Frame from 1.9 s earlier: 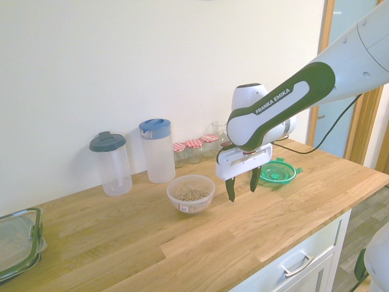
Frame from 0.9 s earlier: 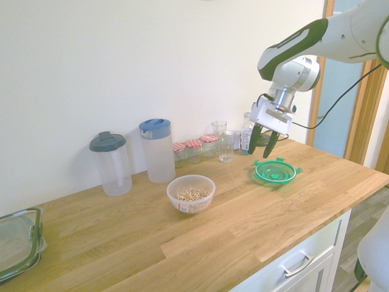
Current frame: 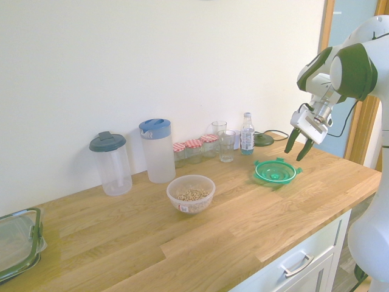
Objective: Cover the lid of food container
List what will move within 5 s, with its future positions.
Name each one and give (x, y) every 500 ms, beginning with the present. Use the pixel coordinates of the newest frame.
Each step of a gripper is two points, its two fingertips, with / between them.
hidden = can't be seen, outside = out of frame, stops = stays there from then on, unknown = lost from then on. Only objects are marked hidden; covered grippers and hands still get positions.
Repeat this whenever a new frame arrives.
green plastic lid: (275, 173) (275, 173) (275, 173) (274, 173) (273, 173) (271, 174) (272, 164) (285, 138) (276, 129) (260, 124) (246, 128)
robot gripper: (286, 153)/(298, 161) (279, 162)/(292, 169) (278, 165)/(291, 170) (278, 169)/(290, 171) (280, 172)/(290, 172) (281, 173)/(285, 173) (282, 162)/(286, 163) (294, 132)/(298, 132) (282, 119)/(285, 118) (263, 112)/(265, 110) (246, 116)/(248, 114)

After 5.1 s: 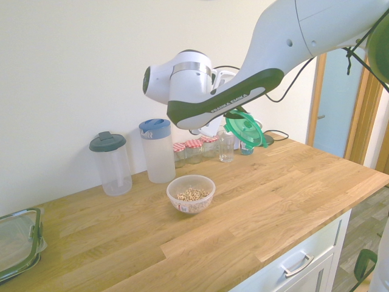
green plastic lid: (244, 129) (225, 145) (205, 159) (196, 162) (196, 165) (193, 170) (191, 174) (191, 177) (189, 180) (184, 191) (183, 197)
clear plastic bowl with cereal: (191, 194) (191, 194) (191, 194) (191, 194) (191, 194) (191, 194) (190, 196) (189, 197) (187, 200) (183, 205) (182, 209)
robot gripper: (244, 117)/(246, 114) (222, 137)/(224, 134) (197, 156)/(198, 153) (186, 160)/(187, 157) (185, 164)/(186, 161) (182, 169)/(183, 166) (180, 174)/(182, 171) (179, 180)/(181, 171) (177, 192)/(181, 167) (173, 208)/(178, 170) (172, 212)/(176, 174)

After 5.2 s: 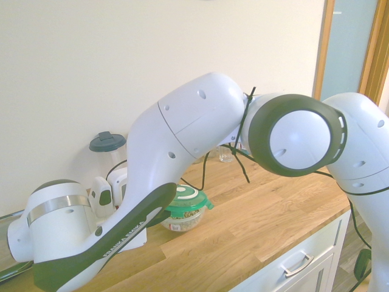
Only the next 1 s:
green plastic lid: (183, 200) (180, 206) (179, 209)
robot gripper: (171, 214)/(176, 176) (167, 226)/(175, 189) (174, 211)/(188, 181)

